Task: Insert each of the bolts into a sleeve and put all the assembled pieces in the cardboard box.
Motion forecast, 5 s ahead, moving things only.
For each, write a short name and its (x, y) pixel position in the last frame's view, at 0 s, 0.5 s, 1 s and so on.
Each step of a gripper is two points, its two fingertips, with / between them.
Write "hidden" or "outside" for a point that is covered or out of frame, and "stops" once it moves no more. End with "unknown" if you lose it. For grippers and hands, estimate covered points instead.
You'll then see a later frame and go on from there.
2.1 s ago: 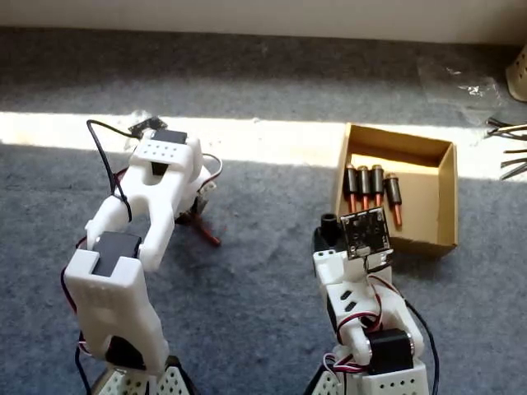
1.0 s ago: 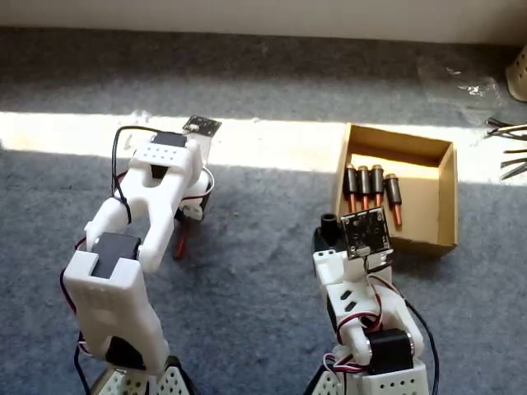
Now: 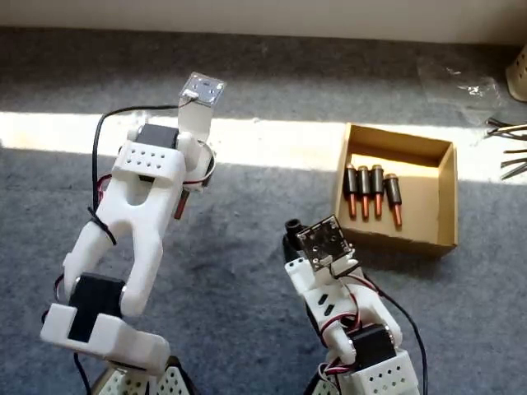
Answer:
copper-colored bolt: (184, 193) (177, 137) (180, 137) (173, 151) (184, 164) (215, 175) (229, 170) (229, 168) (228, 175) (230, 181) (232, 186)
black cylindrical sleeve: (296, 233) (278, 229) (249, 227) (237, 224) (238, 222) (237, 223) stops
left gripper: (182, 176)/(195, 180) (170, 127)/(185, 128) (171, 128)/(191, 130) (162, 143)/(184, 143) (172, 156)/(197, 155) (204, 165)/(228, 167) (218, 160)/(242, 162) (218, 158)/(242, 161) (219, 166)/(242, 168) (220, 171)/(243, 173) (223, 176)/(245, 179)
right gripper: (286, 237)/(305, 228) (268, 233)/(286, 222) (238, 230)/(256, 218) (226, 226)/(246, 214) stops

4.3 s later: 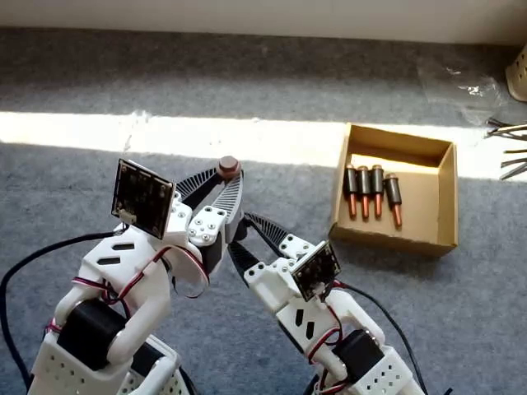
copper-colored bolt: (229, 179) (231, 184) (234, 190) (234, 195) (232, 199) (230, 204) hidden (237, 226) (259, 213) (288, 200) (305, 195)
black cylindrical sleeve: (237, 226) (238, 227) (238, 227) (238, 227) (238, 227) (238, 227) (237, 229) (237, 228) (259, 214) (288, 200) (305, 194)
left gripper: (219, 169)/(242, 171) (222, 174)/(244, 177) (225, 180)/(246, 182) (224, 183)/(248, 186) (222, 184)/(249, 188) (219, 186)/(250, 191) (223, 183)/(253, 191) (195, 154)/(229, 159) (115, 180)/(125, 181) (100, 189)/(106, 190) (83, 204)/(89, 204)
right gripper: (226, 227)/(246, 216) (226, 227)/(247, 216) (226, 228)/(248, 216) (226, 228)/(248, 216) (226, 228)/(248, 216) (226, 228)/(248, 216) (226, 228)/(247, 217) (226, 227)/(246, 216) (248, 212)/(269, 203) (276, 197)/(297, 191) (294, 191)/(315, 186)

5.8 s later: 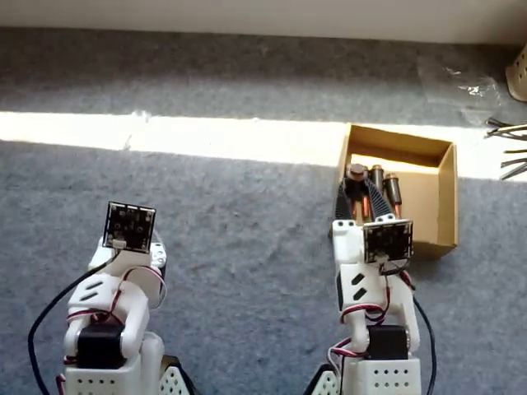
copper-colored bolt: (357, 189) (385, 193) (389, 183) hidden hidden hidden hidden (405, 185) hidden hidden (405, 185)
black cylindrical sleeve: (357, 187) (385, 190) (389, 180) hidden hidden hidden hidden (403, 177) hidden hidden (403, 177)
left gripper: (132, 232)/(138, 233) (143, 249)/(150, 249) (134, 258)/(141, 258) (134, 267)/(141, 267) (134, 273)/(141, 273) stops
right gripper: (343, 182)/(366, 179) (372, 185)/(395, 184) (375, 179)/(399, 179) (390, 178)/(410, 179) (405, 180)/(423, 183) (403, 178)/(423, 178) (400, 175)/(423, 173) (398, 168)/(423, 164) (391, 154)/(415, 151) (368, 185)/(387, 182) (363, 219)/(372, 217)

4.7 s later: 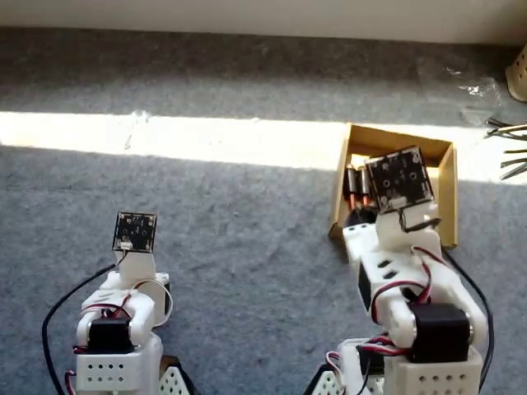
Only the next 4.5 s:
left gripper: (134, 273)/(141, 273) (134, 273)/(141, 273) (134, 273)/(141, 273) (134, 273)/(141, 273) (134, 273)/(141, 273) (134, 273)/(141, 273) (134, 273)/(141, 273) (135, 273)/(142, 273) (154, 275)/(160, 276) (148, 274)/(155, 275)
right gripper: (357, 208)/(371, 206) (366, 226)/(373, 226) (361, 230)/(368, 229) (353, 246)/(359, 245) (345, 268)/(352, 267) (346, 269)/(352, 268) (346, 275)/(352, 275) stops

